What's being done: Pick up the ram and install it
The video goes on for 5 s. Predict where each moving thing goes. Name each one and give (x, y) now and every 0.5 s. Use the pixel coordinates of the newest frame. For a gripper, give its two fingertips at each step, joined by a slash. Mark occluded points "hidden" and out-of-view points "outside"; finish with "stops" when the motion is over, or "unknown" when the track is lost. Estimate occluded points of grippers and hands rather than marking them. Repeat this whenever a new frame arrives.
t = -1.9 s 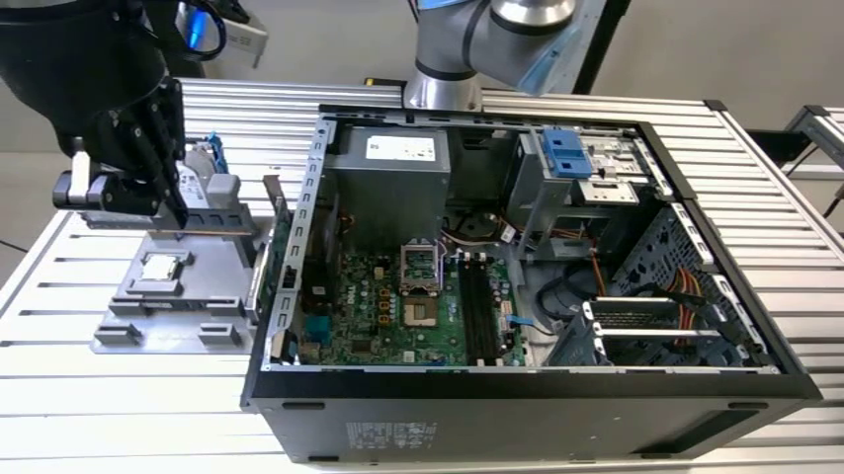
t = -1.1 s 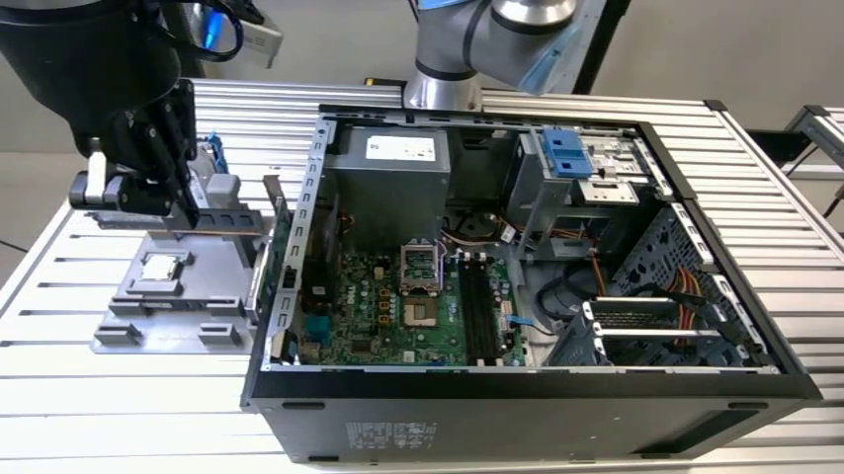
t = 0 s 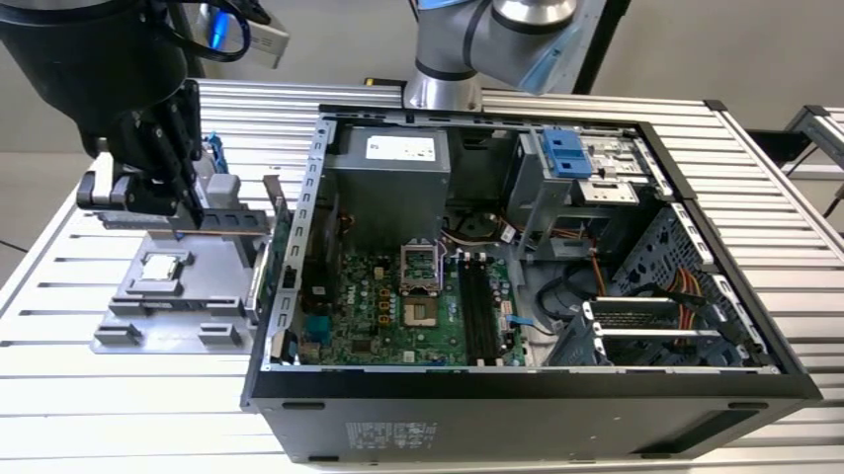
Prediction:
RAM stick: (183, 221) (187, 221) (193, 221) (201, 221) (209, 221) (217, 221) (225, 221) (233, 221) (240, 221) (248, 221) (256, 221)
gripper: (190, 220)/(190, 220) (192, 220)/(192, 220) (199, 220)/(199, 220) (208, 220)/(208, 220) (216, 221)/(216, 221) (225, 221)/(225, 221) (233, 221)/(233, 221) (240, 221)/(240, 221) (248, 221)/(248, 221) (256, 221)/(256, 221) (264, 221)/(264, 221)

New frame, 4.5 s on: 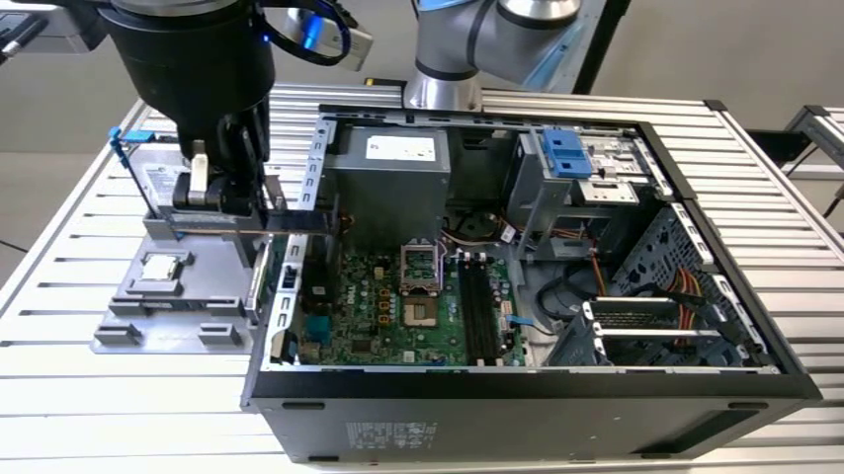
RAM stick: (248, 221) (256, 221) (263, 221) (272, 221) (279, 221) (287, 221) (294, 221) (303, 221) (311, 221) (320, 221) (328, 221)
gripper: (256, 221)/(256, 221) (264, 221)/(264, 221) (272, 221)/(272, 221) (280, 221)/(280, 221) (287, 221)/(287, 221) (295, 222)/(295, 222) (302, 222)/(302, 222) (310, 222)/(310, 222) (318, 222)/(318, 222) (330, 222)/(330, 222) (337, 222)/(337, 222)

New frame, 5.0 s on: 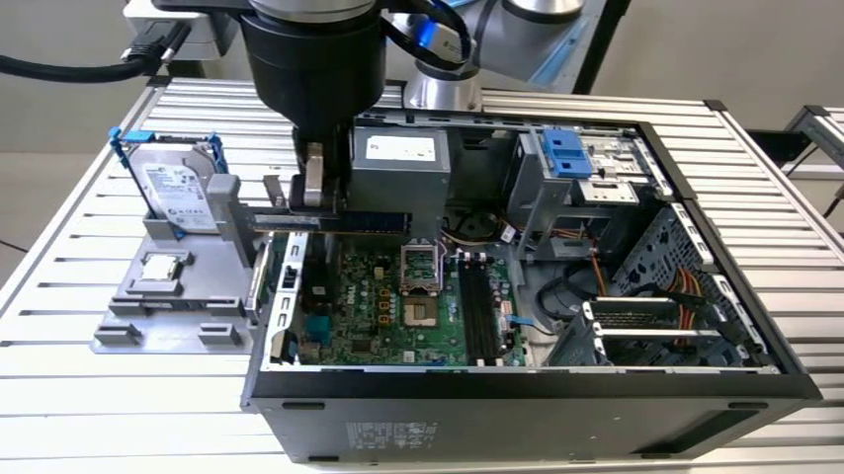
RAM stick: (328, 221) (336, 221) (343, 221) (350, 221) (356, 221) (363, 221) (370, 221) (377, 221) (383, 221) (389, 221) (395, 221)
gripper: (337, 222)/(337, 222) (345, 222)/(345, 222) (351, 222)/(351, 222) (357, 222)/(357, 222) (363, 222)/(363, 222) (370, 223)/(370, 223) (377, 223)/(377, 223) (384, 223)/(384, 223) (391, 223)/(391, 223) (397, 223)/(397, 223) (403, 223)/(403, 223)

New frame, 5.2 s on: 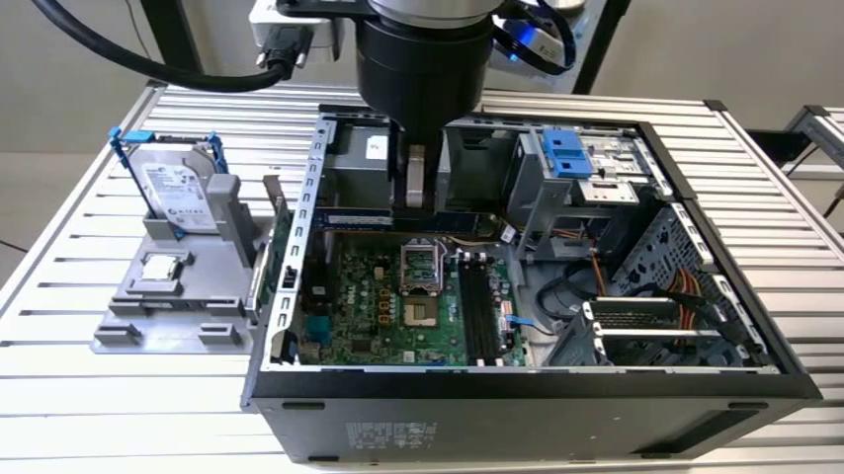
RAM stick: (397, 221) (404, 221) (411, 221) (418, 221) (423, 221) (429, 221) (434, 221) (439, 221) (445, 221) (450, 221) (455, 221)
gripper: (406, 223)/(406, 223) (413, 223)/(413, 223) (420, 223)/(420, 223) (427, 223)/(427, 223) (433, 223)/(433, 223) (438, 223)/(438, 223) (442, 223)/(442, 223) (447, 223)/(447, 223) (451, 223)/(451, 223) (457, 224)/(457, 224) (463, 224)/(463, 224)

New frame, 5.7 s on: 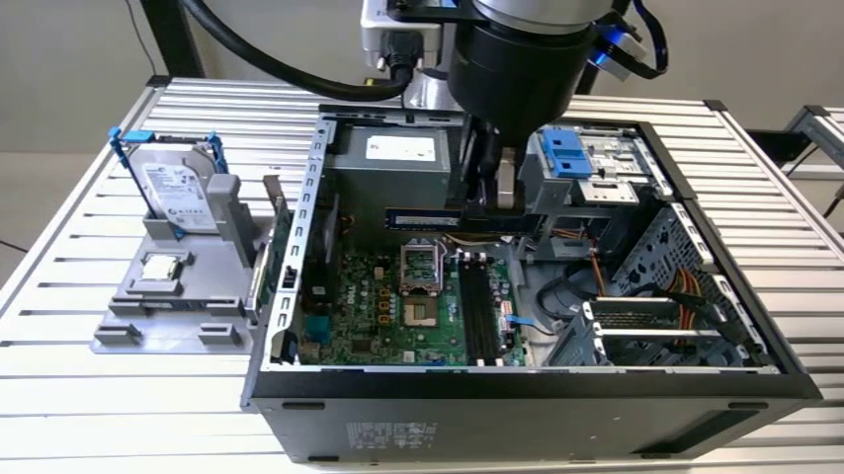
RAM stick: (463, 221) (469, 222) (473, 222) (476, 222) (478, 221) (479, 221) (481, 221) (483, 221) (485, 221) (487, 221) (492, 220)
gripper: (470, 224)/(470, 224) (475, 224)/(475, 224) (479, 224)/(479, 224) (482, 224)/(482, 224) (483, 224)/(483, 224) (485, 224)/(485, 224) (487, 224)/(487, 224) (488, 224)/(488, 224) (490, 224)/(490, 224) (492, 224)/(492, 224) (497, 223)/(497, 223)

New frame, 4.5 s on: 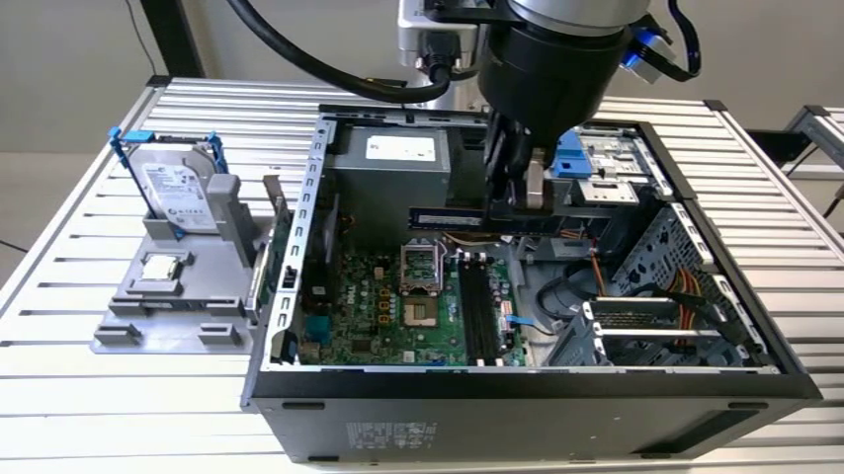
RAM stick: (487, 221) (492, 220) (497, 215) (502, 208) (507, 201) (512, 197) (517, 194) (522, 192) (527, 189) stops
gripper: (492, 224)/(492, 224) (497, 223)/(497, 223) (502, 219)/(502, 219) (505, 211)/(505, 211) (510, 204)/(510, 204) (515, 200)/(515, 200) (521, 196)/(521, 196) (528, 192)/(528, 192) (532, 189)/(532, 189) stops

